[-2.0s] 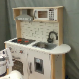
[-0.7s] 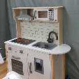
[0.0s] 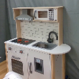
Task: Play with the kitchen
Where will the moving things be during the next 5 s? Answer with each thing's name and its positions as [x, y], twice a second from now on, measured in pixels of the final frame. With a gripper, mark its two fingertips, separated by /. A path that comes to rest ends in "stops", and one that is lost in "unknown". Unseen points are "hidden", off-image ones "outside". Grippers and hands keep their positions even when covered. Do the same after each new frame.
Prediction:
gripper: outside/[1, 56] outside outside/[2, 52] [2, 46]/[5, 52] [5, 46]/[8, 53] [6, 45]/[9, 52] [8, 47]/[11, 53] [9, 46]/[11, 52] [10, 49]/[10, 49] stops

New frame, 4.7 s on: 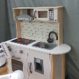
gripper: [10, 48]/[10, 48] [10, 49]/[10, 49] [10, 49]/[10, 49] [10, 49]/[10, 49] [10, 49]/[10, 49] [10, 49]/[10, 49] [10, 49]/[10, 49] [9, 49]/[11, 49] [5, 47]/[9, 48] [4, 47]/[8, 49] [3, 48]/[8, 50]

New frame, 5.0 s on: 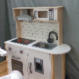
gripper: [3, 48]/[8, 50] [2, 49]/[7, 52] [2, 51]/[6, 54] [3, 52]/[8, 55] [8, 52]/[12, 55] [13, 52]/[17, 56] [15, 53]/[20, 57] [17, 52]/[21, 57] [16, 51]/[21, 57] [16, 50]/[21, 56] [18, 49]/[22, 55]

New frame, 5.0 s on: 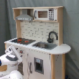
gripper: [18, 49]/[22, 55] [20, 50]/[24, 56] [21, 49]/[24, 55] [21, 50]/[22, 53] [22, 52]/[22, 52] stops

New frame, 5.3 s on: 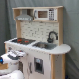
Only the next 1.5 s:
gripper: [19, 51]/[25, 52] [19, 50]/[24, 51] [18, 50]/[23, 52] [17, 52]/[22, 54]

